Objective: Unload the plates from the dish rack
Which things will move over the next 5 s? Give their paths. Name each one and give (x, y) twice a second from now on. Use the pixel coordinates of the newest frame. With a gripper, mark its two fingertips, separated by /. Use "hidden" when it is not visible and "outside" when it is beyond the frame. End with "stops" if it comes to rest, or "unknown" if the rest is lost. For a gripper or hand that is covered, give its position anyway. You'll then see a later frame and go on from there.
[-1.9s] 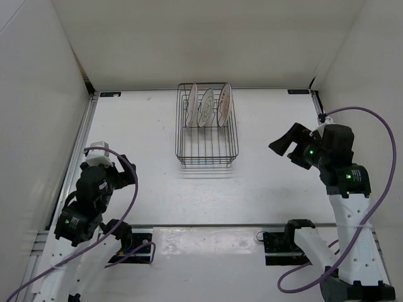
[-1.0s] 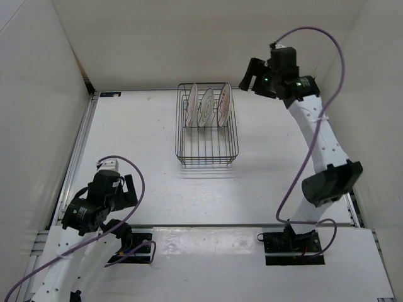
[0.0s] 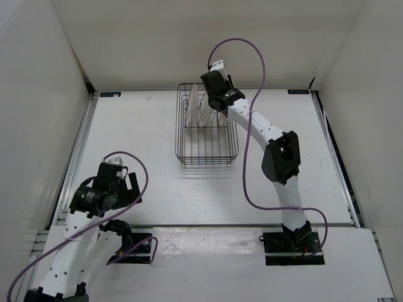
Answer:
orange sunburst plate: (224, 104) (224, 104) (224, 104) (224, 98) hidden (287, 147) (277, 153) (275, 157) stops
robot's left gripper: (116, 204)/(139, 198) (117, 204)/(139, 198) (117, 204)/(139, 198) (117, 204)/(140, 198) (118, 204)/(141, 198) (121, 205)/(143, 200) (122, 205)/(144, 200) stops
robot's right gripper: (227, 96)/(234, 95) (232, 94)/(233, 94) (233, 94)/(233, 94) (229, 88)/(229, 88) (255, 67)/(255, 67) (310, 138)/(310, 138) (297, 162)/(297, 162) (292, 165)/(298, 172) (295, 127)/(301, 133) (224, 93)/(233, 95) (212, 107)/(221, 107)

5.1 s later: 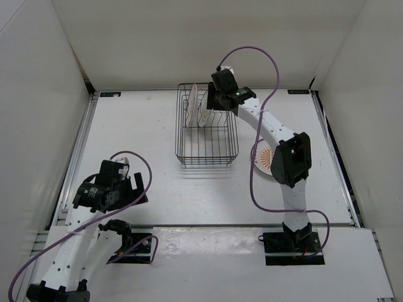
white plate with dark rim: (206, 108) (206, 108) (207, 107) (208, 97) (232, 115) (228, 195) (223, 198) stops
robot's left gripper: (125, 205)/(146, 200) (125, 205)/(147, 200) (125, 205)/(146, 200) (125, 205)/(146, 200) (125, 205)/(146, 200) (124, 205)/(146, 199) (124, 205)/(146, 200) (130, 163)/(150, 156) (190, 102)/(201, 101) (194, 102)/(213, 104) (195, 97)/(210, 99)
robot's right gripper: (209, 105)/(219, 106) (208, 107)/(215, 108) (214, 107)/(214, 107) (216, 100)/(216, 100) (255, 118)/(255, 118) (243, 199)/(243, 199) (236, 197)/(242, 202) (245, 192)/(259, 199) (266, 202)/(280, 207) (275, 210)/(290, 213) (278, 210)/(294, 214)

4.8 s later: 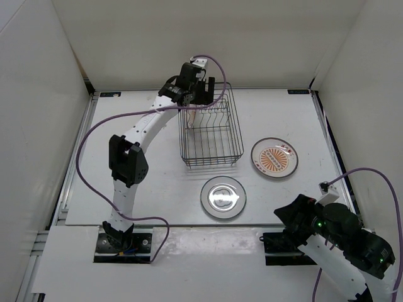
orange sunburst plate: (193, 106) (193, 106) (192, 105) (198, 89) (272, 117) (278, 139) (281, 154) (277, 158) (275, 157) stops
robot's left gripper: (194, 98)/(212, 100) (197, 102)/(202, 103) (197, 103)/(198, 103) (201, 90)/(202, 90) (281, 124)/(281, 125) (277, 156)/(278, 157) (283, 160)/(284, 164) (277, 157)/(284, 176) (268, 166)/(276, 185) (214, 140)/(234, 161) (107, 173)/(132, 177)
robot's right gripper: (276, 210)/(292, 214) (281, 208)/(297, 212) (280, 207)/(296, 212) (285, 206)/(300, 210) (348, 202)/(351, 202) (363, 204)/(363, 202) (356, 206)/(357, 203) (358, 207)/(359, 204) (359, 206)/(359, 204) (310, 179)/(327, 186) (265, 183)/(288, 183)

